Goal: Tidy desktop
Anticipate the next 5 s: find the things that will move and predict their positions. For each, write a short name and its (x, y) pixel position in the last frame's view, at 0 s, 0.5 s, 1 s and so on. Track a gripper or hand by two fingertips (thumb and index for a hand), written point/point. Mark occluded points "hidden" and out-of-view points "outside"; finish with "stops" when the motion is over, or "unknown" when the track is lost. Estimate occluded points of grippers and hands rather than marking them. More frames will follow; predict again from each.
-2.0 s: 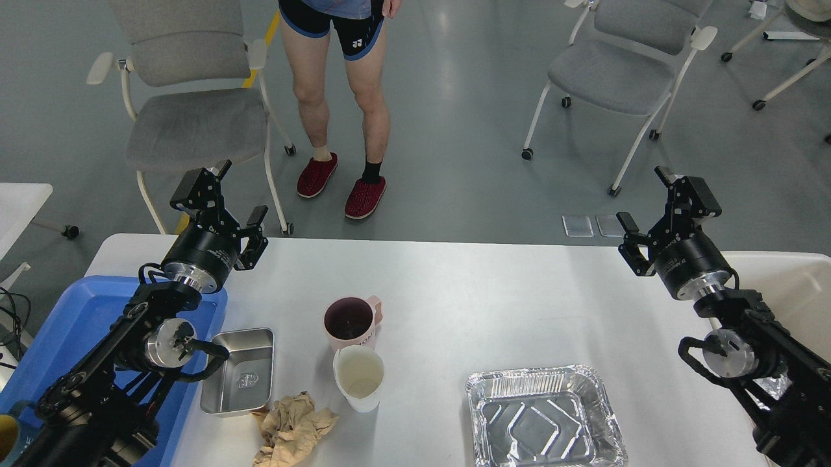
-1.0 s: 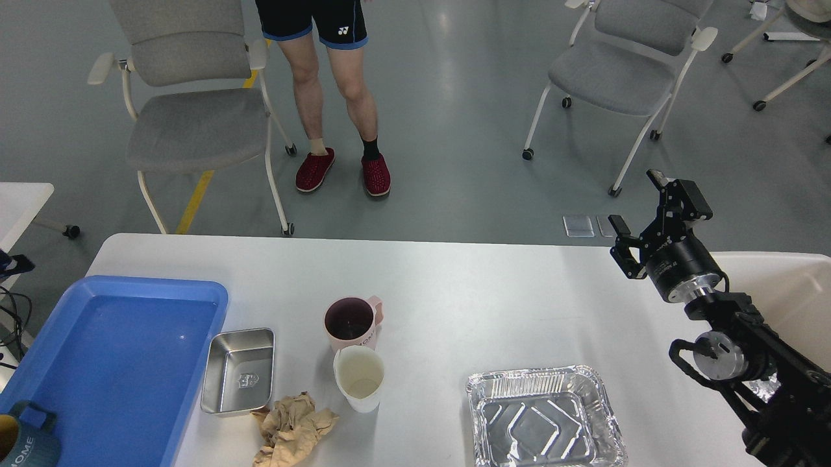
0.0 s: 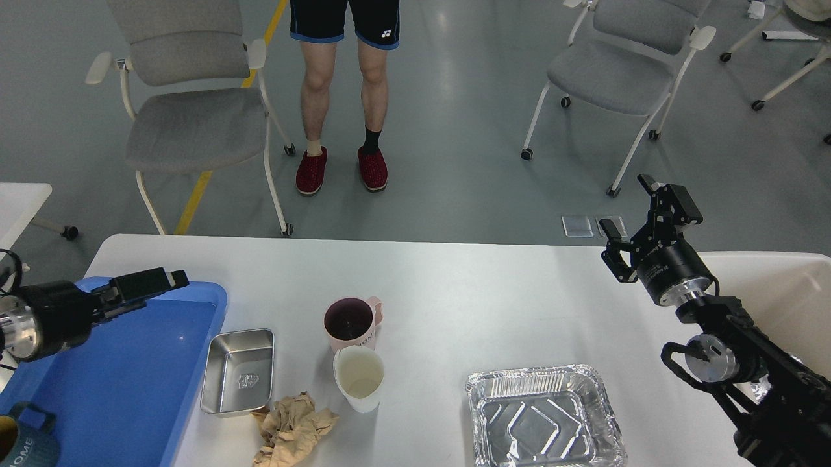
pink mug: (352, 323) (352, 323) (352, 323) (351, 321) (238, 282) (115, 358) (104, 415) (104, 430) stops
human hand on the left: outside outside outside outside outside outside (16, 154)/(18, 162) (24, 156)/(27, 164) (35, 144)/(39, 152) (49, 107)/(52, 118) (55, 27)/(60, 42)
robot's left gripper: (204, 274)/(164, 293) (320, 284)/(283, 294) (331, 311)/(320, 314) (324, 317)/(324, 317) (202, 258)/(202, 258) (67, 366)/(67, 366) (78, 418)/(60, 425) (74, 384)/(14, 414) outside (129, 307)/(79, 325) (225, 355)/(186, 369)
robot's right gripper: (639, 171)/(605, 212) (645, 175)/(611, 216) (652, 176)/(618, 217) (653, 178)/(619, 219) (651, 181)/(616, 222) (645, 183)/(611, 223) (644, 184)/(610, 224) (644, 183)/(610, 224) (640, 183)/(606, 224) stops

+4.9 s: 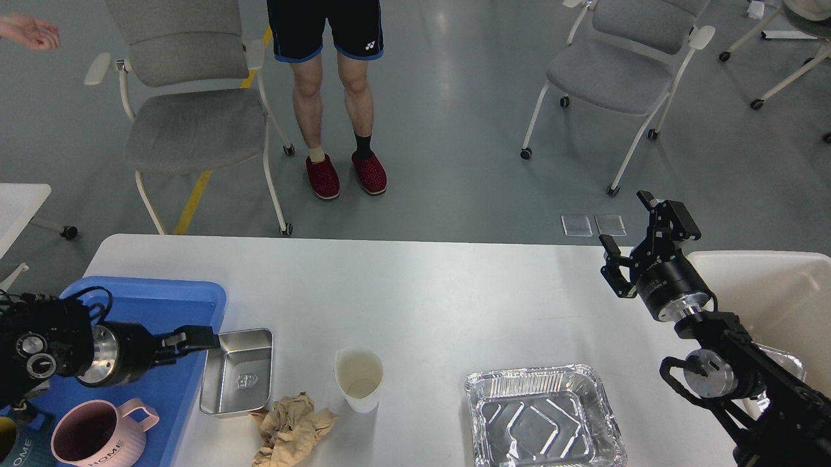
small steel container: (239, 371) (239, 371) (232, 363) (187, 309) (100, 245) (89, 264) (99, 308) (111, 335) stops
human hand on the right: outside outside outside outside outside outside outside outside (326, 51)/(322, 61) (443, 67)/(439, 78) (595, 70)/(589, 80)
robot's left gripper: (225, 350)/(186, 364) (235, 361)/(205, 373) (215, 383)/(215, 383) (220, 348)/(220, 348) (74, 256)/(74, 256) (55, 287)/(55, 287) (82, 364)/(82, 364) (93, 331)/(45, 369) (207, 143)/(212, 194) (225, 137)/(267, 178) (200, 209)/(242, 245)
robot's right gripper: (638, 188)/(604, 228) (639, 188)/(605, 228) (640, 190)/(606, 230) (641, 189)/(607, 230) (640, 190)/(606, 230) (639, 190)/(605, 231) (640, 195)/(606, 235) (640, 195)/(606, 235) (639, 195)/(605, 235) (644, 196)/(613, 237) (708, 288)/(735, 338)

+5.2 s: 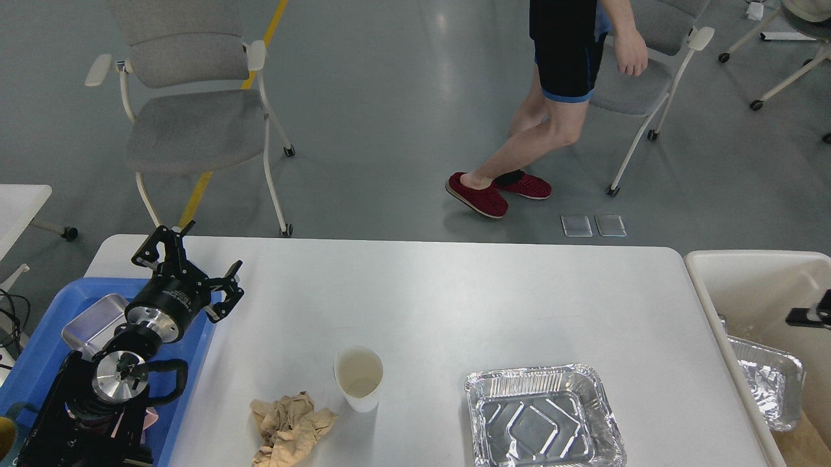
aluminium foil tray: (544, 419) (544, 419) (544, 419) (544, 419) (539, 417) (544, 335) (552, 246) (538, 231) (509, 269) (512, 277) (515, 278)
robot's left gripper: (197, 226)/(238, 262) (193, 240)/(234, 276) (188, 252)/(228, 288) (179, 264)/(218, 300) (176, 267)/(215, 303) (171, 270)/(211, 307) (170, 272)/(209, 308) (199, 278)/(229, 318) (242, 290)/(236, 338) (150, 265)/(101, 288) (182, 262)/(136, 281)
robot's right gripper: (789, 315)/outside (709, 368)/(762, 390) (610, 405)/(654, 419) (569, 421)/(596, 429) (584, 426)/(584, 426) (574, 372)/(574, 372) (596, 230)/(596, 230) (563, 278)/(563, 278) (548, 293)/(548, 293) (552, 300)/(552, 300) (554, 302)/(554, 302)

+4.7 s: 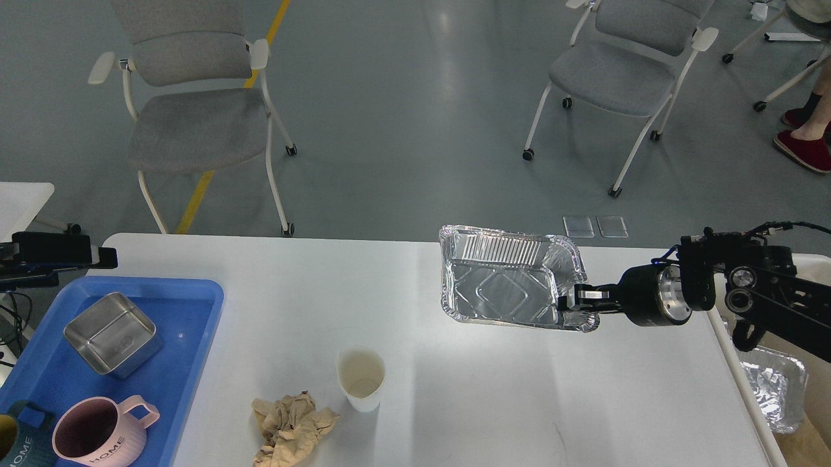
aluminium foil tray: (515, 278) (515, 278) (515, 278) (515, 278) (515, 278) (511, 280) (508, 277) (506, 277) (506, 278) (503, 280) (497, 285)
white paper cup: (360, 377) (360, 377) (360, 377) (355, 379) (279, 309) (182, 190) (320, 160) (469, 216) (494, 254) (501, 267) (507, 274)
robot's left gripper: (117, 255)/(61, 272) (294, 318)/(251, 328) (364, 363)/(331, 368) (349, 378)/(349, 378) (259, 307)/(259, 307) (120, 157)/(120, 157) (357, 138)/(357, 138) (479, 231)/(464, 235) (489, 213)/(445, 228) (378, 184)/(332, 186) (225, 251)/(180, 264)
robot's right gripper: (555, 301)/(555, 301) (555, 301)/(555, 301) (556, 300)/(556, 300) (555, 302)/(555, 302) (555, 302)/(555, 302) (548, 304)/(548, 304) (546, 301)/(546, 301) (543, 299)/(543, 299) (544, 301)/(544, 301) (544, 303)/(544, 303) (532, 310)/(532, 310)

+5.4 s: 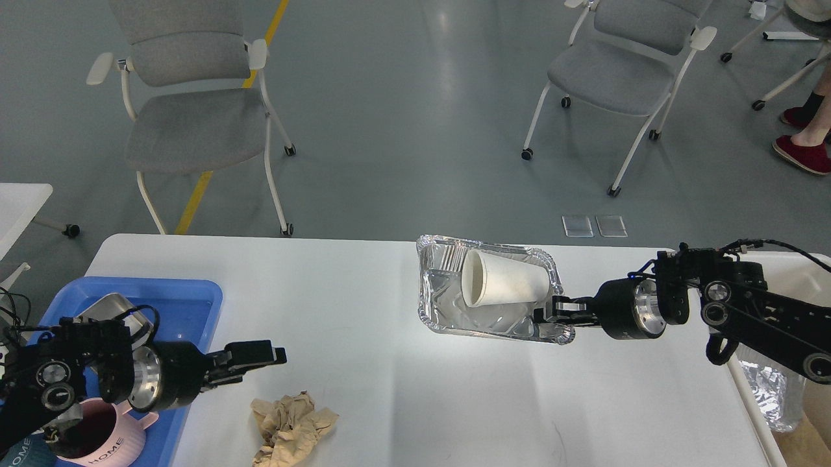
aluminium foil tray: (493, 289) (494, 289) (494, 287) (495, 287) (496, 287) (494, 286) (492, 284) (490, 283) (527, 276) (632, 255) (692, 288)
white paper cup: (503, 279) (504, 278) (505, 276) (505, 275) (506, 277) (505, 275) (503, 273) (500, 272) (537, 267) (644, 255) hidden
crumpled brown paper: (291, 429) (294, 430) (297, 431) (264, 385) (171, 267) (169, 185) (377, 220) (507, 243) (560, 247) (698, 249) (761, 312)
robot's left gripper: (285, 353)/(243, 370) (300, 398)/(259, 415) (300, 421)/(300, 421) (286, 360)/(286, 360) (129, 170)/(129, 170) (211, 147)/(211, 147) (481, 167)/(481, 167) (512, 208)/(467, 216) (513, 210)/(466, 221) (255, 75)/(269, 129) outside/(51, 265)
robot's right gripper: (531, 313)/(531, 313) (533, 313)/(533, 313) (532, 311)/(532, 311) (532, 310)/(532, 310) (533, 312)/(533, 312) (528, 310)/(528, 310) (526, 308)/(526, 308) (527, 305)/(527, 305) (525, 303)/(525, 303) (635, 288)/(635, 288) (764, 350)/(764, 350)

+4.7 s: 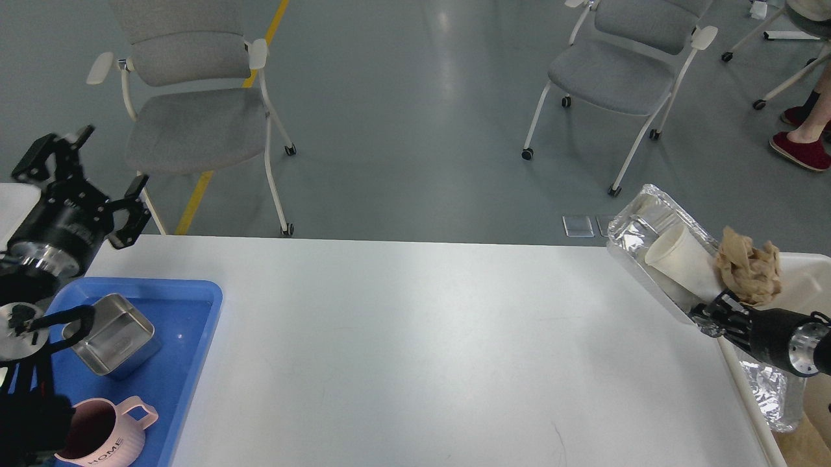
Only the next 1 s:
aluminium foil tray: (671, 257) (712, 317) (750, 372)
crumpled brown paper: (748, 267) (773, 353) (796, 432)
robot's left gripper: (63, 152)/(120, 191) outside/(39, 286) (95, 210)/(144, 245)
robot's right gripper: (702, 310)/(702, 310) outside outside

